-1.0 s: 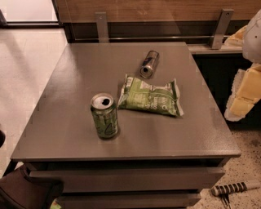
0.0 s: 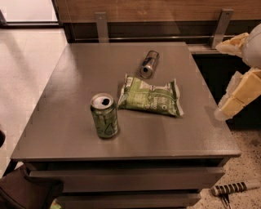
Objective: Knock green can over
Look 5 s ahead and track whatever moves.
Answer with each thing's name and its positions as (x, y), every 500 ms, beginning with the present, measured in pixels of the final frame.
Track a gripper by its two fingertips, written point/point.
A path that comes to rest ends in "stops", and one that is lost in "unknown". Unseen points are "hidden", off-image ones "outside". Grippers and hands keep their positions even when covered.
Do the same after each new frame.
white gripper with yellow fingers: (216, 47)/(217, 117) (199, 53)/(195, 121) (182, 58)/(174, 125) (168, 63)/(157, 129) (157, 65)/(148, 131) (150, 70)/(140, 135) (140, 79)/(129, 142) (126, 87)/(115, 146) (111, 93)/(102, 145) (104, 105)/(98, 133) (101, 109)/(96, 129)

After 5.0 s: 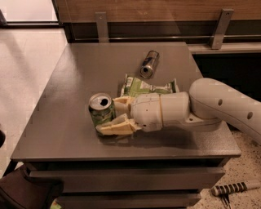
green soda can: (103, 115) (102, 116) (104, 113) (106, 104) (105, 108) (105, 113) (105, 117) (101, 119) (99, 119) (99, 119) (99, 117)
white gripper with yellow fingers: (101, 109)/(96, 129) (100, 110)/(96, 129) (101, 108)/(97, 127) (105, 101)/(103, 119) (106, 105)/(104, 123) (107, 110)/(104, 128) (108, 114)/(106, 132) (104, 115)/(103, 133) (102, 116)/(101, 134) (102, 115)/(101, 133) (102, 113)/(101, 131)

